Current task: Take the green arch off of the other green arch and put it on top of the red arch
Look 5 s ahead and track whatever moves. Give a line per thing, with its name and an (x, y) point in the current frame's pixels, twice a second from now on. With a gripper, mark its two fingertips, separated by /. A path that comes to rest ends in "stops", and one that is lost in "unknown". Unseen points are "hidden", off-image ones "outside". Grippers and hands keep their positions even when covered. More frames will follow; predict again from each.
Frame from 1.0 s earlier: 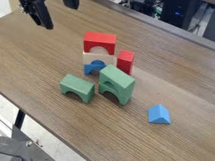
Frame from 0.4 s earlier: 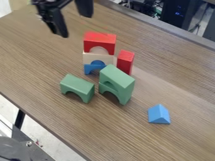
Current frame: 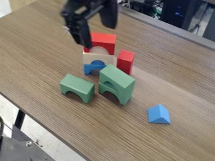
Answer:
green arch block: (117, 81) (117, 81) (119, 75) (124, 61) (130, 47) (127, 27) (119, 2) (113, 4) (108, 7) (106, 12) (103, 17)
black robot gripper: (88, 47)/(111, 28) (108, 70)/(130, 52) (113, 77)/(134, 61) (119, 66)/(135, 51) (125, 55)/(137, 42) (124, 34)/(132, 24) (119, 8)/(123, 0) (113, 8)/(116, 0) (109, 10)/(111, 2) (106, 16)/(108, 7) (103, 21)/(105, 12)

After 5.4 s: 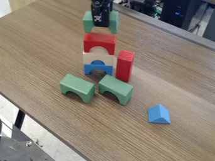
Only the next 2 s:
green arch block: (101, 22) (99, 24) (97, 26) (95, 28) (96, 29)
black robot gripper: (101, 26)/(103, 15) (99, 28)/(101, 17) (97, 30)/(99, 19) (95, 32)/(97, 21) (96, 33)/(99, 23)

